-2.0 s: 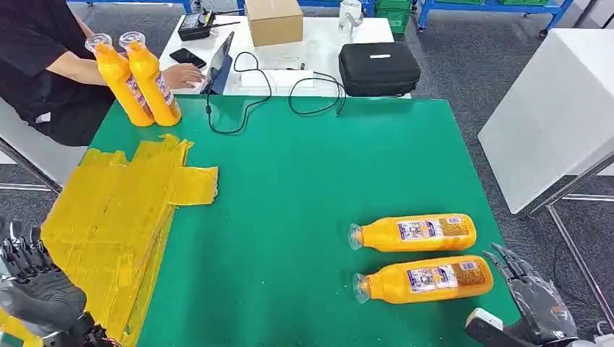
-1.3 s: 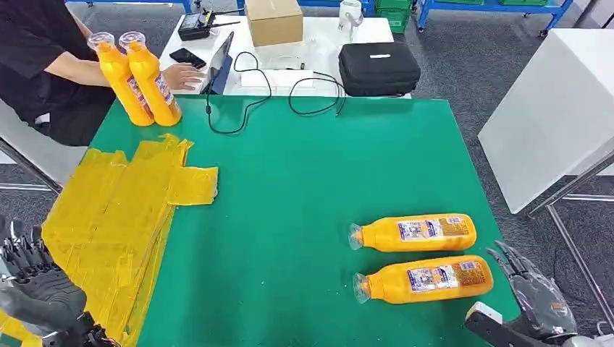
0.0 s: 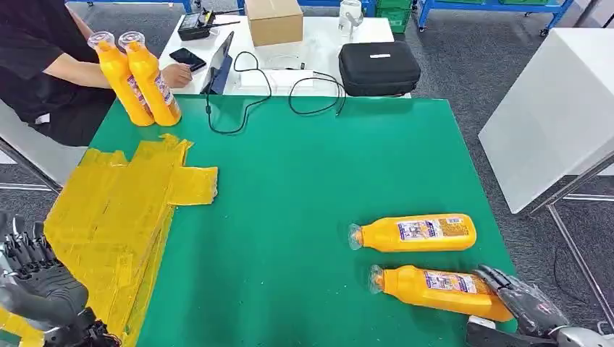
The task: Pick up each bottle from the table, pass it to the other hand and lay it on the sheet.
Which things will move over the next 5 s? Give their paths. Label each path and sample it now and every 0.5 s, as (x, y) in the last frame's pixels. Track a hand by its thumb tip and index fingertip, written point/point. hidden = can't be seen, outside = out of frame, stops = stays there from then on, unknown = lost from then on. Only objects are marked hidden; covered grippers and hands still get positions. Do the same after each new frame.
orange juice bottle: (445, 291) (445, 291) (445, 291) (445, 291) (446, 294) (436, 291) (414, 271) (385, 232) (356, 192) (314, 174) (252, 187)
left robot hand: (0, 287)/(2, 216) (0, 286)/(2, 215) (0, 286)/(2, 215) (0, 286)/(2, 215) (0, 286)/(2, 215) (0, 289)/(1, 216) (19, 287)/(14, 215) (65, 277)/(46, 212) (112, 266)/(78, 209) (146, 258)/(102, 206) (160, 254)/(112, 205)
right robot hand: (474, 321)/(473, 270) (474, 322)/(473, 271) (475, 322)/(473, 272) (475, 322)/(473, 272) (474, 323)/(475, 277) (468, 324)/(464, 278) (448, 309)/(440, 262) (412, 275)/(412, 226) (376, 241)/(384, 190) (336, 223)/(345, 172) (289, 231)/(292, 181)

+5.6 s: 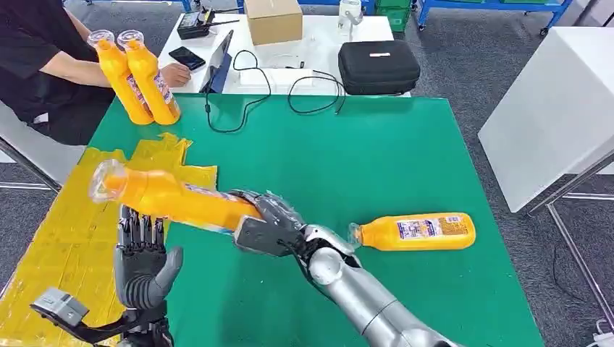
orange juice bottle: (178, 202) (157, 227) (135, 252) (116, 272) (115, 273) (115, 273) (121, 268) (123, 255) (120, 248) (124, 251) (130, 259)
left robot hand: (178, 249)/(125, 203) (169, 258)/(118, 209) (160, 268)/(112, 216) (153, 275)/(109, 226) (153, 276)/(116, 237) (153, 276)/(117, 237) (161, 273)/(124, 231) (159, 266)/(119, 224) (149, 264)/(106, 220) (152, 266)/(121, 221) (156, 273)/(155, 225)
right robot hand: (233, 240)/(228, 193) (214, 262)/(208, 216) (195, 284)/(189, 239) (179, 303)/(171, 258) (178, 304)/(168, 259) (178, 304)/(168, 259) (179, 299)/(173, 254) (215, 270)/(213, 216) (260, 235)/(253, 179) (272, 224)/(258, 174) (274, 220)/(257, 172)

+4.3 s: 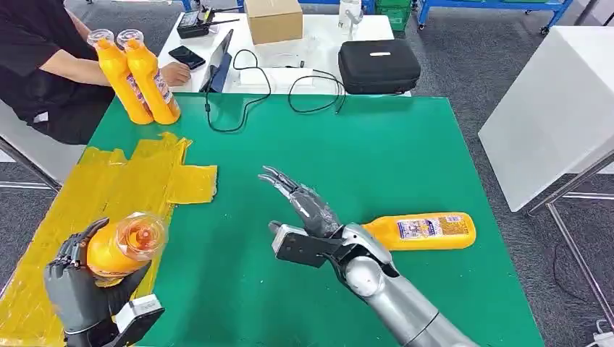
orange juice bottle: (121, 248) (128, 256) (127, 267) (126, 272) (132, 273) (139, 276) (140, 278) (142, 296) (145, 303) (150, 306) (149, 293)
left robot hand: (150, 264)/(107, 220) (154, 270)/(142, 224) (155, 277)/(153, 234) (155, 280)/(151, 235) (166, 280)/(155, 230) (182, 277)/(163, 227) (181, 272)/(159, 223) (128, 240)/(84, 188) (100, 255)/(46, 215) (81, 282)/(21, 259) (77, 286)/(15, 264)
right robot hand: (271, 225)/(258, 175) (273, 222)/(257, 173) (278, 223)/(261, 174) (283, 225)/(265, 176) (285, 226)/(266, 177) (287, 226)/(267, 177) (288, 226)/(269, 177) (286, 230)/(268, 180) (286, 246)/(271, 194) (288, 265)/(275, 209) (315, 286)/(314, 222)
human hand on the left: (186, 65)/(191, 73) (186, 65)/(191, 73) (186, 65)/(191, 73) (186, 65)/(191, 73) (186, 65)/(191, 73) (186, 65)/(191, 73) (185, 65)/(190, 74) outside outside (108, 221)/(104, 252) (113, 263)/(97, 294)

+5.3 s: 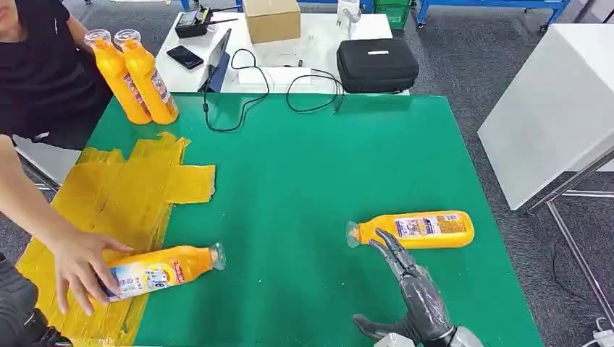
orange juice bottle: (148, 273) (91, 212) (82, 102) (90, 79) stops
orange juice bottle: (415, 232) (415, 232) (415, 232) (415, 232) (415, 232) (415, 232) (415, 232) (415, 232) (415, 232) (428, 235) (430, 234)
left robot hand: outside outside outside (8, 276)/(37, 169) (9, 272)/(37, 169) (12, 266)/(36, 170) (20, 250)/(45, 159) (24, 245)/(50, 156) (17, 244)/(46, 155) (12, 245)/(44, 156) (10, 245)/(43, 156)
right robot hand: (354, 318)/(370, 242) (361, 317)/(380, 245) (363, 315)/(382, 244) (415, 301)/(430, 233) (450, 300)/(463, 232) (478, 303)/(489, 233) (483, 268)/(495, 210) (444, 240)/(450, 194) (429, 231)/(430, 196) (455, 250)/(462, 222) (455, 248)/(466, 222)
human hand on the left: (132, 249)/(119, 292) (78, 186)/(63, 220) (89, 117)/(95, 136) (90, 100)/(92, 111) (94, 106)/(93, 117) (99, 114)/(97, 126) (102, 118)/(100, 129) stops
human hand on the right: outside outside outside outside outside (51, 70)/(45, 84) (49, 66)/(44, 82) (45, 64)/(36, 79) (52, 65)/(42, 79) (55, 66)/(44, 81) (42, 52)/(37, 73)

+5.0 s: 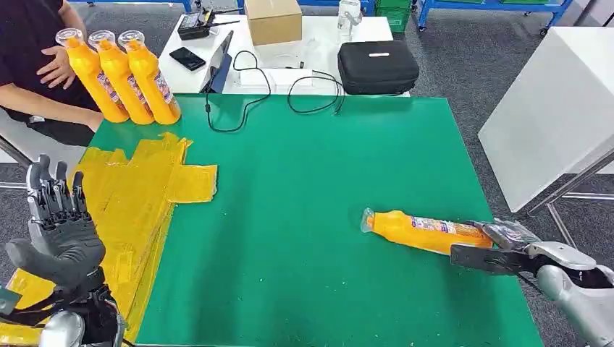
orange juice bottle: (430, 234) (424, 232) (417, 230) (408, 231) (402, 237) (401, 238) (400, 240) (398, 239) (383, 233) (360, 204) (338, 175)
left robot hand: (10, 245)/(43, 156) (5, 248)/(40, 156) (2, 250)/(37, 156) (0, 252)/(33, 158) (0, 256)/(28, 161) (0, 259)/(25, 162) (0, 261)/(22, 162) (0, 261)/(23, 163) (0, 259)/(29, 166) (60, 252)/(64, 173) (120, 246)/(99, 180)
right robot hand: (455, 248)/(466, 222) (444, 243)/(459, 215) (434, 240)/(450, 210) (425, 245)/(437, 212) (422, 257)/(426, 223) (423, 258)/(428, 226) (423, 259)/(431, 228) (420, 258)/(429, 228) (407, 263)/(413, 228) (378, 247)/(392, 205) (349, 231)/(371, 182)
human hand on the right: (42, 52)/(37, 73) (47, 50)/(40, 69) (49, 48)/(41, 66) (46, 49)/(43, 65) (62, 51)/(64, 61) outside outside (40, 60)/(37, 79) (83, 36)/(94, 36) (62, 42)/(66, 49) (41, 47)/(37, 61)

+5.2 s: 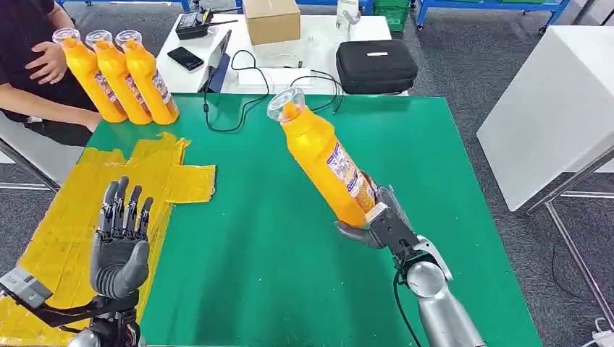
orange juice bottle: (329, 163) (267, 169) (205, 175) (160, 182) (136, 196) (110, 229) (98, 255) (97, 259) (93, 257) stops
left robot hand: (144, 243)/(113, 183) (158, 241)/(124, 185) (171, 238)/(135, 188) (177, 235)/(140, 189) (171, 236)/(135, 188) (160, 249)/(127, 196) (148, 266)/(120, 219) (146, 267)/(122, 224) (142, 265)/(117, 222) (140, 262)/(114, 220) (140, 260)/(113, 218)
right robot hand: (338, 224)/(363, 173) (291, 232)/(309, 175) (245, 239)/(256, 178) (210, 247)/(218, 182) (194, 262)/(198, 194) (179, 282)/(174, 219) (171, 293)/(164, 242) (170, 296)/(163, 244) (170, 298)/(161, 242) stops
human hand on the right: (33, 49)/(26, 66) (34, 50)/(28, 67) (36, 51)/(30, 68) (57, 42)/(59, 50) (70, 40)/(76, 44) (42, 58)/(39, 74) stops

